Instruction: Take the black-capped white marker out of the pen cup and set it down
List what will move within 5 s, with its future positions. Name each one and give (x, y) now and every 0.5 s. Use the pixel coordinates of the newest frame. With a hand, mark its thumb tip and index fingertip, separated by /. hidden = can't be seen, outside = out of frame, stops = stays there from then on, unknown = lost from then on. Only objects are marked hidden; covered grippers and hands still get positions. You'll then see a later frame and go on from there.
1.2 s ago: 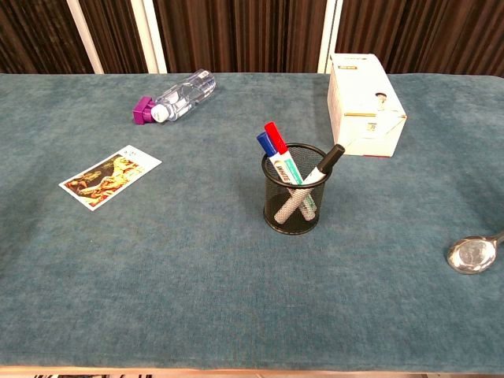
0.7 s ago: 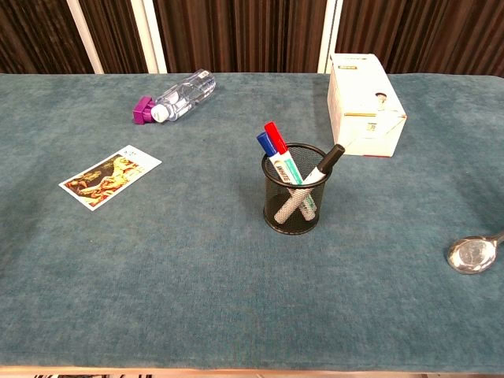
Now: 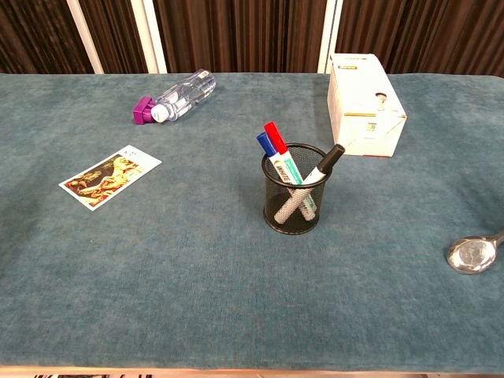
black-capped white marker: (310, 183) (310, 183) (310, 183) (310, 183) (310, 183) (310, 183) (310, 183) (310, 183) (312, 182) (314, 165) (328, 102)
right robot hand: outside outside (448, 164)/(409, 113) (380, 163)/(359, 137) (344, 166)/(332, 150) (328, 166)/(321, 153) (327, 165)/(322, 156) (328, 165)/(324, 159) (329, 165)/(325, 158) (331, 146)/(328, 139) (350, 76)/(345, 69)

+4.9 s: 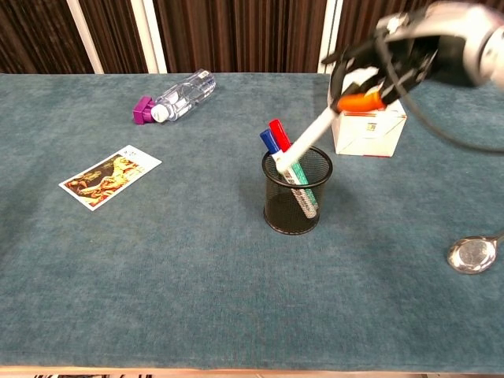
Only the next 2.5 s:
black-capped white marker: (317, 128) (361, 90) (388, 111) (385, 123) (397, 157) (415, 190)
right robot hand: (339, 104)/(334, 98) (382, 62)/(376, 55) (406, 85)/(401, 78) (395, 105)/(390, 94) (411, 120)/(393, 88) (448, 90)/(434, 21)

